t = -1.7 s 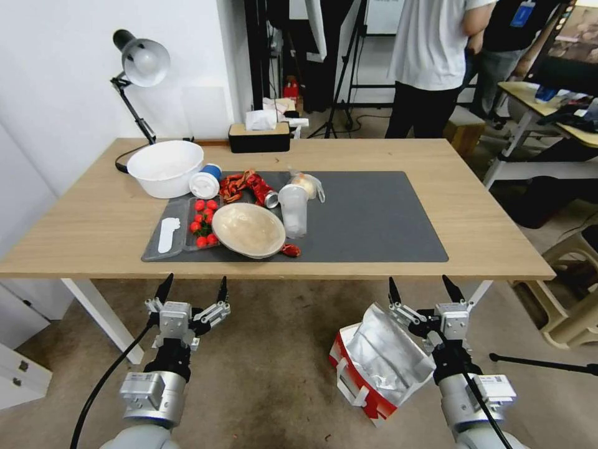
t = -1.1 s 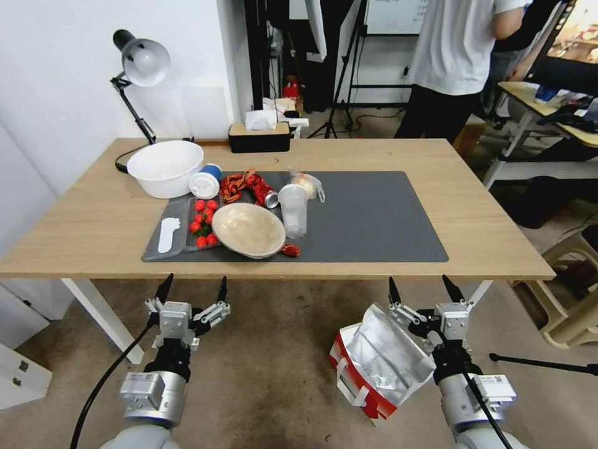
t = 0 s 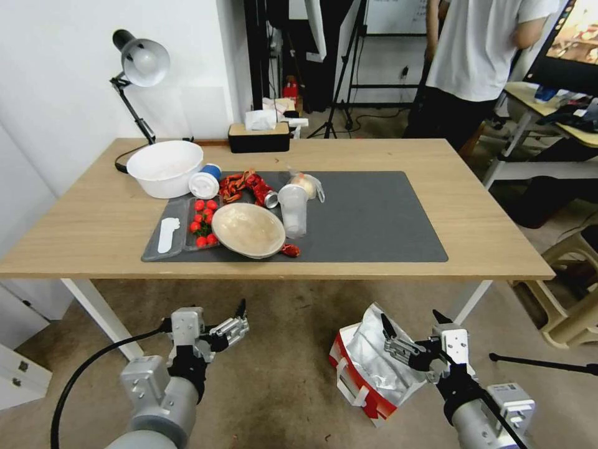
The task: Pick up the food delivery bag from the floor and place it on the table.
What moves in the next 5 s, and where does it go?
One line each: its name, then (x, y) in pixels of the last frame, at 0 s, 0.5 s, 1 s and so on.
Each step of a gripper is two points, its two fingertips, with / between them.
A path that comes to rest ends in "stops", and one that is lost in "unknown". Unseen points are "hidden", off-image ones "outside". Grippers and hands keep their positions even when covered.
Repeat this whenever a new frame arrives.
red and white food delivery bag: (380, 364) (380, 363) (381, 361) (383, 358) (384, 356) (386, 354) (387, 352) (389, 350) (390, 348) (392, 346) (394, 343)
robot's left gripper: (198, 306)/(246, 300) (196, 304)/(244, 296) (193, 304)/(241, 296) (188, 302)/(237, 293) stops

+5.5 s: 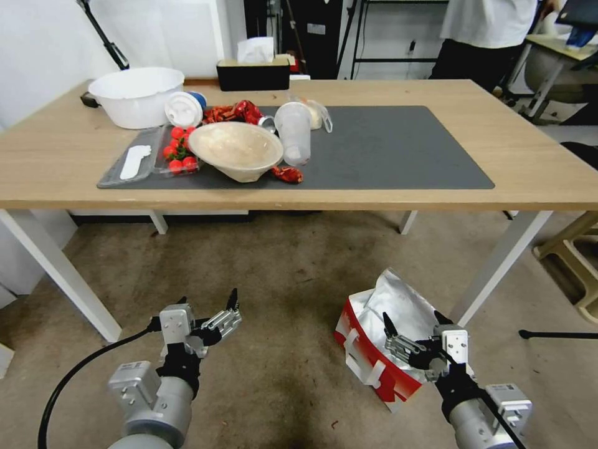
red and white food delivery bag: (395, 340) (398, 338) (400, 334) (402, 331) (404, 329) (406, 325) (409, 322) stops
robot's left gripper: (188, 297)/(237, 289) (190, 295)/(238, 287) (190, 293)/(239, 285) (190, 292)/(238, 284) (189, 291)/(237, 282) (188, 291)/(237, 282) (187, 289)/(236, 281) (186, 291)/(235, 282) (188, 291)/(236, 282) (187, 289)/(236, 280) (185, 283)/(234, 276)

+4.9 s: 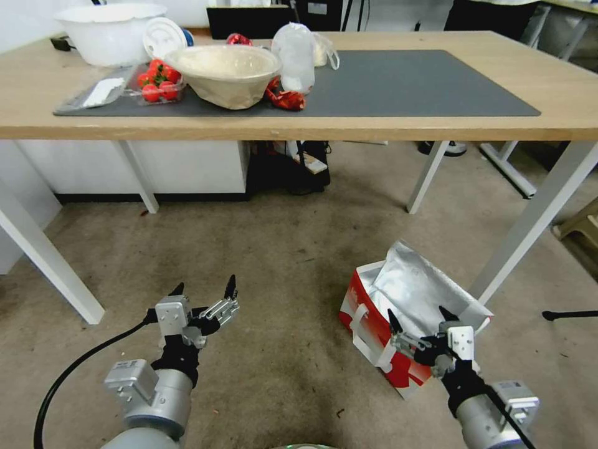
red and white food delivery bag: (410, 320) (410, 320) (410, 320) (410, 320) (410, 320) (409, 322) (409, 321) (416, 329) (420, 354) (413, 367) (410, 372)
robot's right gripper: (439, 311)/(389, 313) (439, 267)/(396, 279) (437, 236)/(404, 256) (417, 243)/(393, 266) (413, 246)/(390, 267) (400, 255)/(389, 265) (396, 256)/(396, 256) (393, 259)/(393, 259) (379, 271)/(379, 271) (388, 266)/(388, 266) (391, 269)/(391, 269)

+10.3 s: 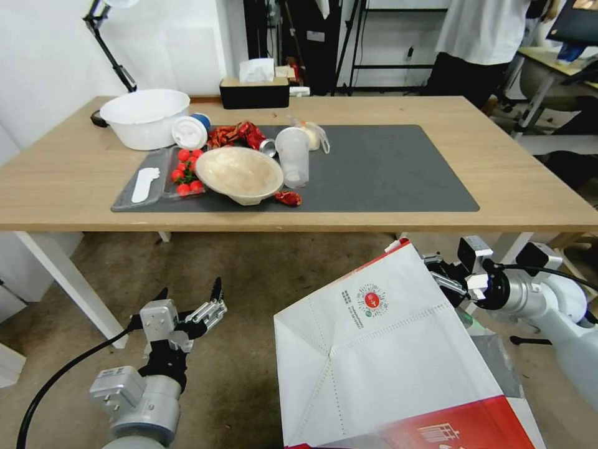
red and white food delivery bag: (400, 377) (400, 377) (400, 377) (400, 377) (400, 377) (400, 377) (400, 378) (401, 374) (412, 355) (421, 323) (404, 292)
robot's right gripper: (383, 268)/(383, 268) (383, 268)/(383, 268) (384, 268)/(384, 268) (384, 268)/(384, 268) (383, 269)/(383, 269) (383, 269)/(383, 269) (384, 268)/(384, 269) (384, 267)/(384, 268) (394, 254)/(394, 254) (415, 211)/(415, 211) (398, 164)/(398, 164)

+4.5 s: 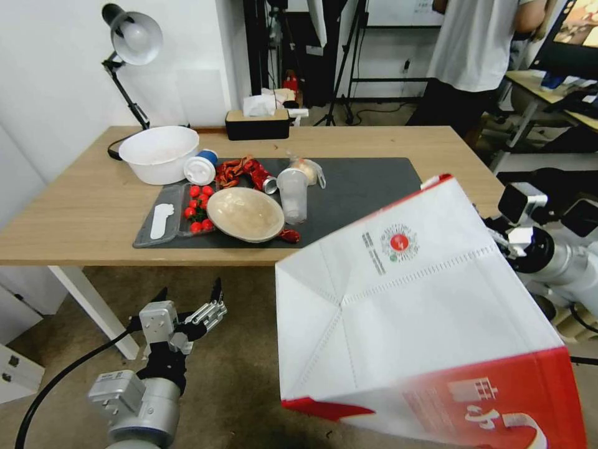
red and white food delivery bag: (421, 323) (404, 292) (396, 260) (402, 231) (409, 203) (421, 177) (433, 152) (442, 144) (450, 144) (451, 149) (444, 152)
robot's right gripper: (415, 211)/(415, 211) (398, 164)/(398, 164) (400, 131)/(400, 131) (415, 92)/(415, 92) (435, 57)/(435, 57) (465, 28)/(465, 28) (496, 27)/(496, 27) (499, 50)/(499, 50) (512, 60)/(512, 60) (513, 75)/(513, 75) (504, 82)/(503, 82)

